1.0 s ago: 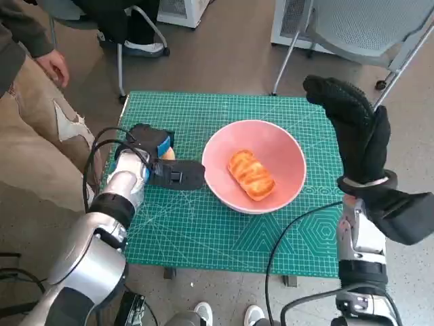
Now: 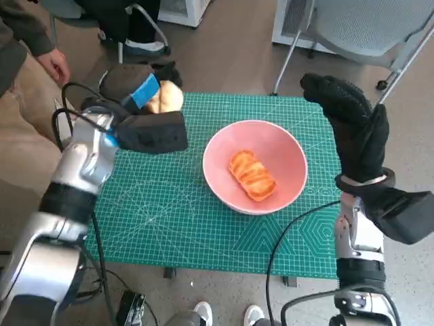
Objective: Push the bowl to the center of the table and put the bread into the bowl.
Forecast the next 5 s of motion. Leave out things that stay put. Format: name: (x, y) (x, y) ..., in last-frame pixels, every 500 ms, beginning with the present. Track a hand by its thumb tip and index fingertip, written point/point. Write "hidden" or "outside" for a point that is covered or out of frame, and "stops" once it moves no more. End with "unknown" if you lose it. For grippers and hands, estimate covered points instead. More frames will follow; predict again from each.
round pale bread bun: (165, 98) (175, 103) (208, 120) (248, 139) (251, 145) (262, 161) (273, 177) (275, 172) stops
left robot hand: (161, 115)/(178, 81) (167, 122)/(192, 84) (197, 137)/(227, 102) (234, 153)/(267, 124) (237, 160)/(274, 126) (240, 170)/(282, 122) (240, 175)/(282, 112) (229, 151)/(250, 76) (212, 120)/(206, 34) (196, 128)/(195, 45) (186, 134)/(189, 54)
right robot hand: (381, 106)/(303, 79) (369, 105)/(296, 82) (368, 105)/(296, 81) (371, 104)/(298, 79) (374, 106)/(300, 80) (376, 106)/(302, 79) (376, 106)/(302, 79) (375, 104)/(299, 75) (372, 99)/(291, 68) (366, 94)/(286, 63) (363, 91)/(283, 60)

